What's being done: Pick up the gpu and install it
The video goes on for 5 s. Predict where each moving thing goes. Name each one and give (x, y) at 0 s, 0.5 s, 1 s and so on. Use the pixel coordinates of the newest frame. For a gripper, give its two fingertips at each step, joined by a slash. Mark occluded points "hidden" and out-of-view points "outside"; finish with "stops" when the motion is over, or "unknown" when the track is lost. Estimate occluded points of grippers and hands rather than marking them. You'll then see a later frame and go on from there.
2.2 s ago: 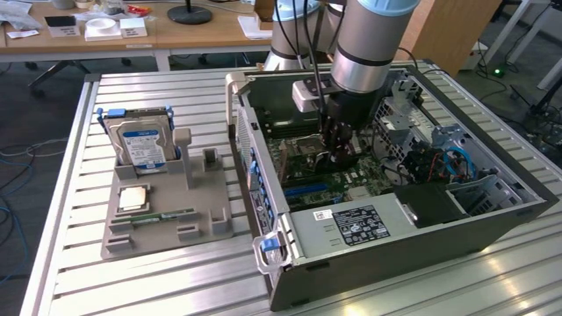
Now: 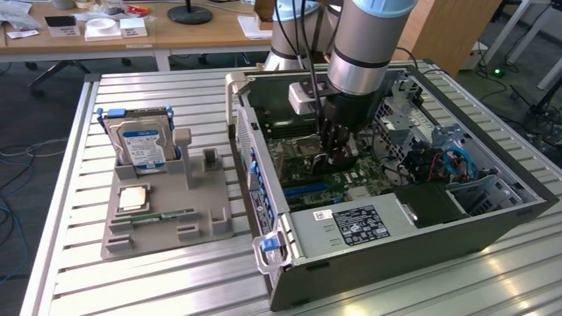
black graphics card with metal bracket: (316, 164) (315, 165) (314, 166) (313, 168) (313, 169) (311, 170) stops
gripper: (324, 161)/(328, 167) (323, 162)/(326, 168) (322, 163)/(326, 170) (321, 164)/(324, 171) (320, 165)/(324, 172) (319, 166)/(322, 173) (318, 167)/(322, 174) stops

